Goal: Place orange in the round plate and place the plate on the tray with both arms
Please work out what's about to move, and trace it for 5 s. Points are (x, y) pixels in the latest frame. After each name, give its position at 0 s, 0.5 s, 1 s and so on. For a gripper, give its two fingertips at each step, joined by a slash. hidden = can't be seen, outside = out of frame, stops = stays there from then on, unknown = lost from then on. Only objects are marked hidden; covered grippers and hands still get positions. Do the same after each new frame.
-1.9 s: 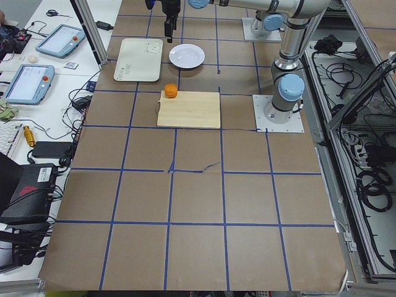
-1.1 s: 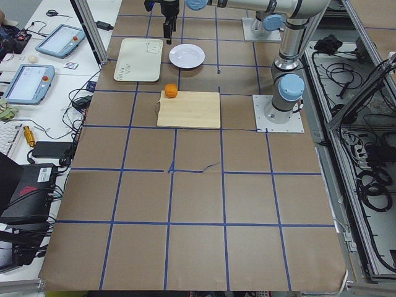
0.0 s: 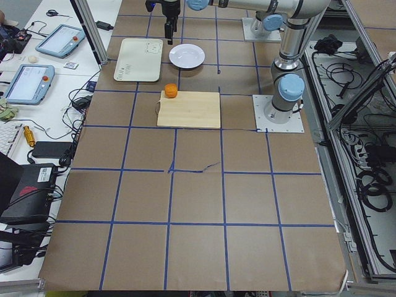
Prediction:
orange: (171, 90) (171, 90) (171, 90) (171, 90) (171, 90) (170, 91) (169, 92) (169, 92) (168, 91) (171, 77) (178, 59)
robot's left gripper: (171, 45)/(175, 33) (171, 47)/(174, 35) (175, 61)/(178, 49) (176, 80)/(178, 68) (175, 91)/(177, 79) (174, 95)/(177, 84) (172, 97)/(175, 86) (168, 98)/(171, 88) (165, 98)/(168, 90) (166, 85)/(169, 76) (180, 65)/(179, 56)

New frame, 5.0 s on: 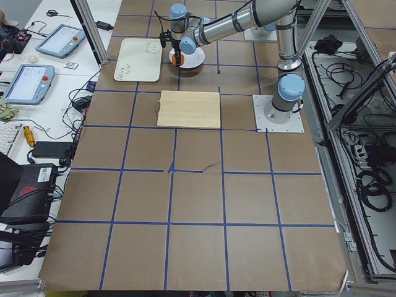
orange: (178, 59) (186, 54) (189, 52) (188, 52) (188, 52) (188, 52) (188, 52) (189, 52) (190, 53) stops
robot's left gripper: (180, 65)/(179, 56) (191, 59)/(188, 50) (188, 57)/(185, 47) (181, 52)/(178, 40) (181, 33)/(180, 21) (186, 27)/(187, 15) (185, 40)/(188, 28) (187, 40)/(189, 28) (187, 39)/(187, 27) (186, 40)/(187, 29) (187, 42)/(187, 31)
robot's right gripper: outside outside outside (182, 1)/outside (182, 27)/(184, 22) (184, 45)/(186, 41) (184, 48)/(185, 43) (184, 49)/(186, 45) (186, 51)/(188, 47) (186, 52)/(189, 48) (187, 52)/(189, 50)

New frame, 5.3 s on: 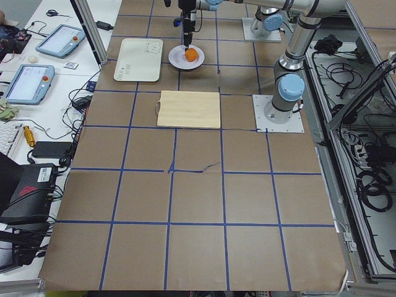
orange: (191, 54) (189, 55) (187, 55) (183, 54) (173, 50) (164, 46) (142, 48) (133, 51) (134, 54) stops
white round plate: (186, 57) (185, 55) (184, 54) (181, 51) (172, 46) (164, 40) (145, 43) (137, 47) (138, 51) (139, 53) (139, 54)
robot's right gripper: (188, 52)/(189, 51) (189, 52)/(190, 51) (186, 49)/(187, 49) (185, 46)/(185, 46) (176, 37)/(177, 37) (164, 32)/(165, 32) (146, 35)/(146, 35) (141, 42)/(141, 42) (143, 44)/(144, 44) (146, 46)/(146, 46) (142, 41)/(148, 40)

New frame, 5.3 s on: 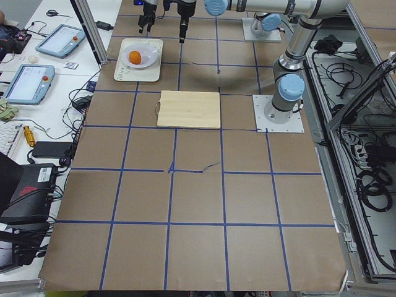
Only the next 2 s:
robot's right gripper: (142, 33)/(149, 32) (155, 11)/(160, 6) outside outside outside

